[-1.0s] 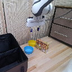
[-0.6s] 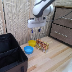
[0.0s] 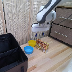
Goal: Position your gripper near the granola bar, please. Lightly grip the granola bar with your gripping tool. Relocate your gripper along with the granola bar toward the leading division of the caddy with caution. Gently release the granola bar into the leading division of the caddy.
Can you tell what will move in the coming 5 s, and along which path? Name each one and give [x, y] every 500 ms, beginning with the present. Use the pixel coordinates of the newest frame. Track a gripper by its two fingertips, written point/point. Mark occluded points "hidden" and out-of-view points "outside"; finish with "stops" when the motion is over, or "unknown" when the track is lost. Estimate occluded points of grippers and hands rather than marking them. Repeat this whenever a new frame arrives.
yellow and red granola bar box: [42, 46] [42, 46] [42, 46] [42, 46] [42, 46] [42, 46] [42, 45] [42, 38] [43, 30] [43, 26] [42, 26]
gripper: [43, 35]/[37, 36] [42, 38]/[37, 39] [44, 39]/[38, 40] [47, 41]/[41, 42] [46, 43]/[41, 44] [44, 44]/[40, 45] [42, 43]/[41, 43] [43, 35]/[41, 35] [43, 27]/[41, 27] [43, 24]/[41, 24] [43, 23]/[41, 23]

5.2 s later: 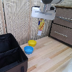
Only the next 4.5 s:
yellow and red granola bar box: [41, 27] [37, 30] [33, 32] [29, 33] [25, 33] [22, 35] [18, 38] [13, 40] [9, 44] [7, 48]
gripper: [42, 25]/[40, 25] [38, 28]/[36, 28] [35, 31]/[33, 30] [32, 30]/[30, 30] [29, 29]/[27, 29] [27, 31]/[24, 31] [23, 35]/[21, 34] [18, 36]/[16, 35] [13, 40]/[11, 39] [11, 45]/[10, 44]

